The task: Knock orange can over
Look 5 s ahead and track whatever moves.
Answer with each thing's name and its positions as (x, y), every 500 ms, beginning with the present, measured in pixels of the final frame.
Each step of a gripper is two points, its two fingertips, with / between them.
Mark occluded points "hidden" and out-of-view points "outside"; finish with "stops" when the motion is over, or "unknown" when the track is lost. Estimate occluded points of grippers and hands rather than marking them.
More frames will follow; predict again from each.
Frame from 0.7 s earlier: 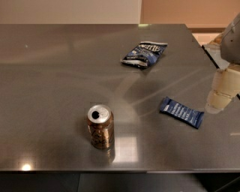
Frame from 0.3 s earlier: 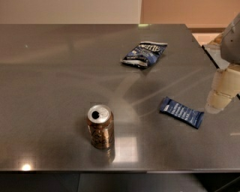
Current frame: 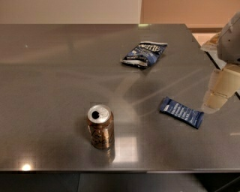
orange soda can: (101, 127) (101, 127) (101, 127) (101, 127) (101, 127) (101, 127) (101, 127) (101, 116) (101, 105) (104, 92) (114, 73)
robot gripper: (201, 48)/(206, 111) (180, 51)/(189, 114) (158, 61)/(172, 124) (137, 73)/(156, 138) (116, 86)/(139, 153) (106, 93)/(124, 151) (96, 99)/(110, 150) (96, 93)/(106, 135) (96, 87)/(102, 119) (99, 77)/(103, 102) (108, 60)/(114, 84)

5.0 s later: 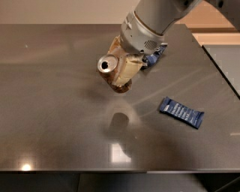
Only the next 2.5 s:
orange soda can: (114, 73) (122, 74) (130, 75) (128, 86) (126, 98) (125, 105)
robot gripper: (108, 60)/(114, 84) (114, 64)/(124, 86) (120, 68)/(133, 87) (117, 70)/(141, 96) (114, 72)/(149, 105) (112, 73)/(155, 111)

